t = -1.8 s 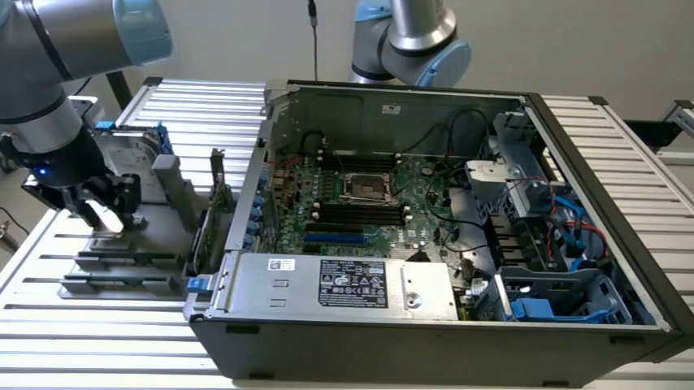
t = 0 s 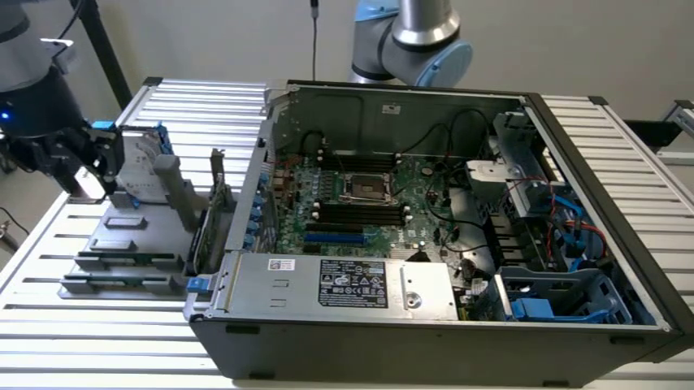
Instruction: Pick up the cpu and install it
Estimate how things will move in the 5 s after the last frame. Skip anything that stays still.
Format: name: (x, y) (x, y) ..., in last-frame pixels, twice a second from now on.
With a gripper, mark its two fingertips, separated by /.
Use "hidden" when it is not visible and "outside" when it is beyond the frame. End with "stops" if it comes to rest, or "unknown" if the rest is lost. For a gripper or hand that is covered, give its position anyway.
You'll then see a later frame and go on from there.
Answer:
square silver CPU chip: (90, 187) (91, 177) (96, 166) (104, 152) (115, 139) (130, 132) (146, 125) (162, 117) (181, 116) (202, 116) (223, 117)
gripper: (112, 192)/(77, 191) (112, 181)/(77, 179) (119, 168)/(82, 167) (130, 155)/(91, 154) (141, 141)/(101, 139) (153, 127)/(112, 124) (170, 119)/(128, 117) (190, 119)/(148, 116) (210, 119)/(169, 116) (230, 119)/(189, 117) (249, 120)/(209, 117)

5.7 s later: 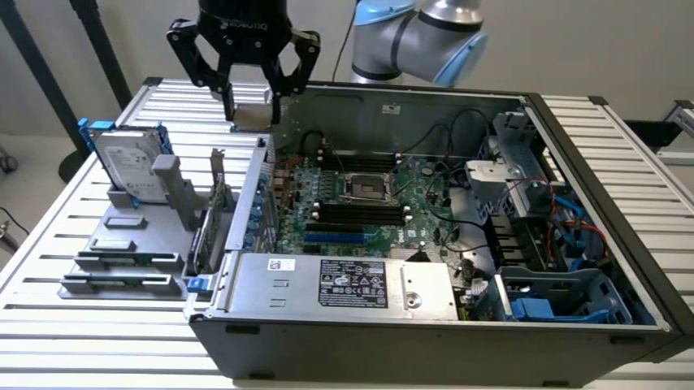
square silver CPU chip: (252, 117) (270, 116) (288, 115) (305, 114) (323, 112) (336, 111) (346, 110) (354, 109) (356, 109) stops
gripper: (277, 121)/(238, 119) (297, 122)/(259, 120) (315, 122)/(278, 120) (330, 120)/(294, 117) (342, 117)/(307, 115) (353, 116)/(319, 113) (363, 115)/(330, 113) (371, 115)/(339, 112) (377, 114)/(344, 112) stops

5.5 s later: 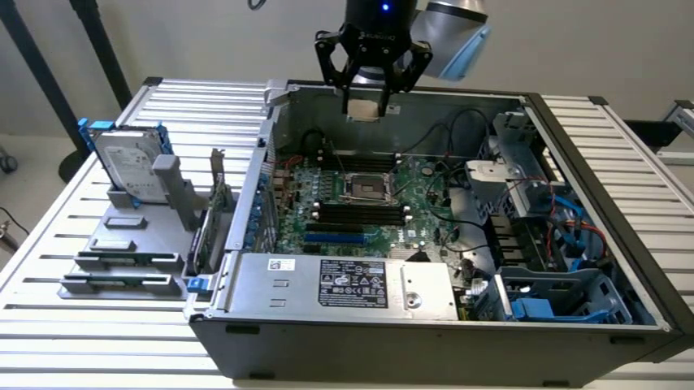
square silver CPU chip: (362, 109) (363, 113) (364, 116) (367, 121) (368, 124) stops
gripper: (379, 115)/(347, 112) (378, 117)/(347, 115) (379, 121)/(348, 118) (382, 125)/(352, 123) (383, 128)/(354, 126) stops

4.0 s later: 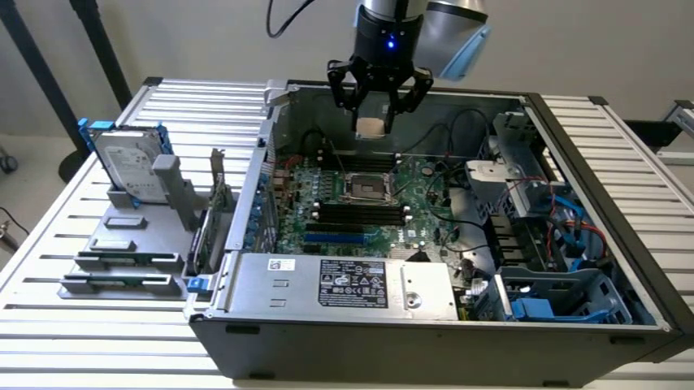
square silver CPU chip: (370, 128) (370, 128) (370, 128) (371, 129) (371, 130) (371, 131) (371, 132) (371, 134) (371, 138) (371, 142) (371, 146)
gripper: (385, 132)/(356, 130) (385, 132)/(356, 130) (385, 132)/(356, 130) (386, 134)/(357, 130) (386, 135)/(357, 130) (387, 137)/(359, 130) (387, 139)/(360, 131) (387, 141)/(361, 132) (387, 145)/(362, 134) (387, 149)/(363, 137) (386, 154)/(364, 140)

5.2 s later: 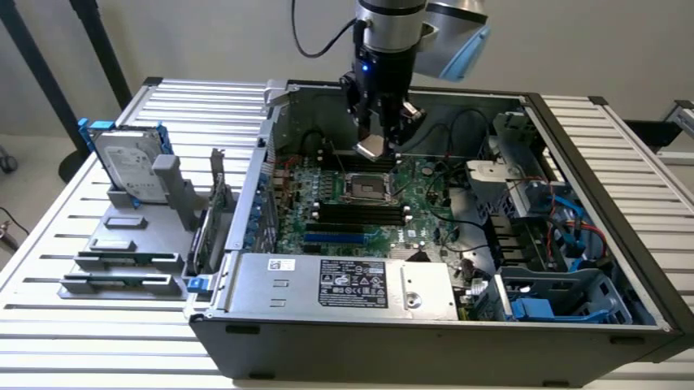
square silver CPU chip: (371, 147) (372, 151) (372, 153) (372, 155) (372, 157) (372, 159) (372, 161) (372, 164) (372, 167) (372, 170) (371, 173)
gripper: (386, 156)/(365, 142) (385, 160)/(366, 145) (385, 163)/(367, 147) (384, 165)/(369, 148) (383, 168)/(370, 151) (383, 171)/(372, 153) (382, 173)/(373, 155) (380, 176)/(374, 158) (379, 179)/(375, 160) (378, 182)/(376, 163) (377, 185)/(376, 166)

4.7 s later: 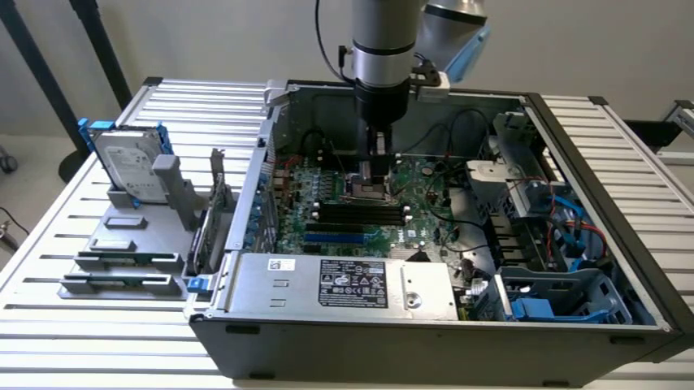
gripper: (378, 183)/(376, 164) (376, 186)/(375, 168) (373, 190)/(373, 171) (373, 190)/(372, 171) (373, 190)/(372, 171) (372, 191)/(371, 171) (372, 191)/(371, 172) stops

